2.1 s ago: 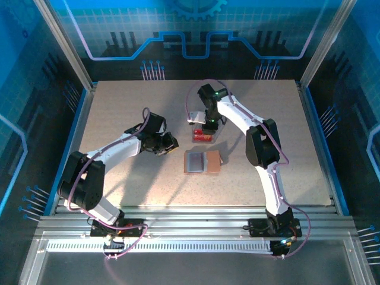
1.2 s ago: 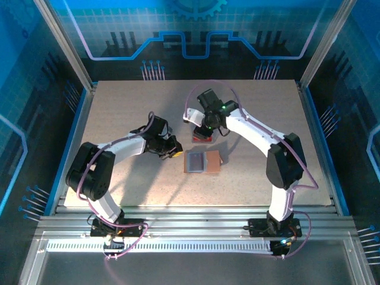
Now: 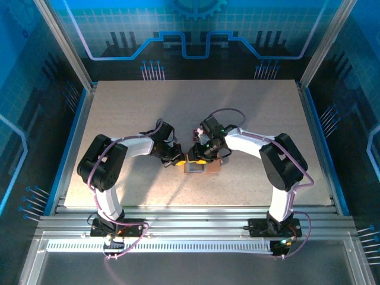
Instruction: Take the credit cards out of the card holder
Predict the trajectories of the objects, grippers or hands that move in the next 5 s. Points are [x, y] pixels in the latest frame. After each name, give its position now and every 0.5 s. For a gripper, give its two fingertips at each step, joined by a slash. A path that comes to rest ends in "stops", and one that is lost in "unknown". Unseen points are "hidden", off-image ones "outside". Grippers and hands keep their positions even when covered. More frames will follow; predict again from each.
robot's left gripper: [184, 162]/[184, 162] [184, 163]/[184, 163] [184, 162]/[184, 162] [189, 156]/[191, 155] [192, 159]/[196, 155] [192, 159]/[195, 157] [192, 159]/[196, 157] [198, 154]/[203, 150] [208, 153]/[213, 150] [212, 159]/[218, 155] [211, 158]/[217, 154]
robot's right gripper: [189, 161]/[197, 162] [191, 163]/[200, 165] [195, 162]/[203, 164] [196, 161]/[203, 164] [197, 160]/[203, 164] [197, 161]/[202, 164] [197, 159]/[202, 163] [204, 147]/[209, 151] [215, 148]/[221, 152] [216, 150]/[222, 155] [216, 150]/[222, 155]

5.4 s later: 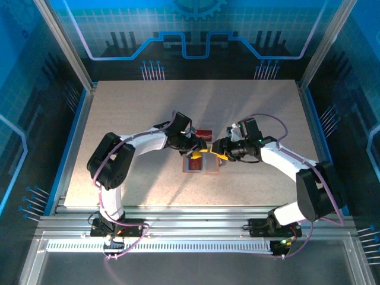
robot's left gripper: [201, 155]/[206, 151] [191, 159]/[195, 156] [192, 159]/[193, 157] [191, 160]/[192, 159] stops
robot's right gripper: [211, 151]/[217, 155] [200, 153]/[206, 156] [199, 158]/[202, 160] [197, 158]/[200, 160] [197, 159]/[199, 160] [196, 159]/[201, 161] [196, 159]/[201, 161] [196, 159]/[202, 161] [197, 159]/[203, 161] [197, 156]/[203, 158] [199, 159]/[205, 161]

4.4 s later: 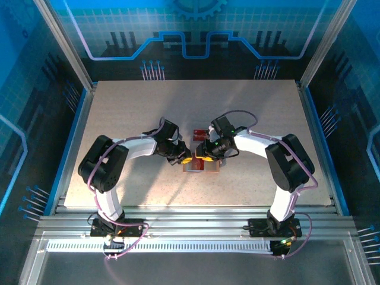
red credit card: [198, 162] [198, 162] [198, 162] [199, 162] [199, 162] [199, 162] [200, 162] [201, 161] [203, 161] [206, 161] [208, 161]
robot's right gripper: [197, 157]/[203, 159] [199, 159]/[204, 161] [200, 161]/[206, 163] [202, 162]/[206, 164] [203, 162]/[205, 163] [204, 161]/[205, 162] [204, 162]/[205, 162] [206, 162]/[206, 162] [208, 162]/[209, 162] [212, 161]/[212, 161] [213, 160]/[213, 161]

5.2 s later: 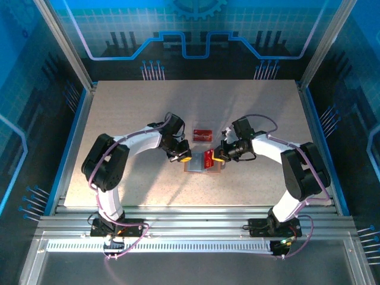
red credit card: [209, 159] [217, 148] [215, 150] [208, 141] [204, 133] [203, 130] [204, 132] [203, 134] stops
robot's left gripper: [189, 160]/[190, 159] [187, 155]/[187, 155] [186, 157]/[187, 156] [179, 156]/[180, 155] stops
robot's right gripper: [213, 158]/[213, 158] [221, 147]/[221, 147] [217, 149]/[217, 149] [212, 139]/[212, 139] [205, 128]/[205, 128] [205, 126]/[205, 126] [205, 130]/[205, 130] [205, 130]/[205, 128] [205, 131]/[206, 128] [202, 128]/[204, 125] [201, 136]/[204, 135]

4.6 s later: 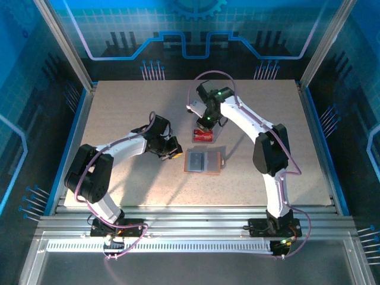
robot's left gripper: [180, 154]/[181, 153] [181, 155]/[182, 154] [186, 160]/[186, 160] [187, 163]/[187, 163] [185, 164]/[185, 163] [182, 164]/[182, 163] [182, 164]/[182, 164] [182, 164]/[182, 164] [182, 164]/[182, 164] [181, 163]/[181, 163] [184, 155]/[187, 153]
robot's right gripper: [202, 129]/[204, 126] [200, 137]/[203, 136] [196, 151]/[199, 152] [195, 157]/[198, 158] [195, 159]/[199, 160] [192, 160]/[196, 161] [192, 161]/[196, 162] [192, 162]/[197, 163] stops

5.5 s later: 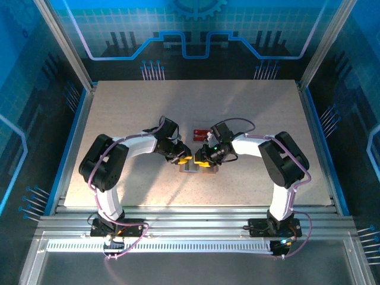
robot's left gripper: [187, 161]/[191, 158] [189, 160]/[191, 159] [189, 160]/[191, 159] [189, 159]/[191, 158] [194, 156]/[197, 154] [202, 156]/[204, 154] [205, 158]/[208, 156] [207, 159]/[212, 157] [208, 161]/[213, 158] [205, 160]/[211, 157] [194, 158]/[199, 155]
robot's right gripper: [195, 162]/[199, 164] [195, 163]/[199, 165] [195, 159]/[199, 161] [198, 156]/[203, 158] [203, 151]/[207, 154] [208, 151]/[212, 154] [213, 152]/[217, 154] [217, 150]/[221, 153] [219, 152]/[222, 155] [216, 151]/[220, 154] [207, 149]/[211, 152]

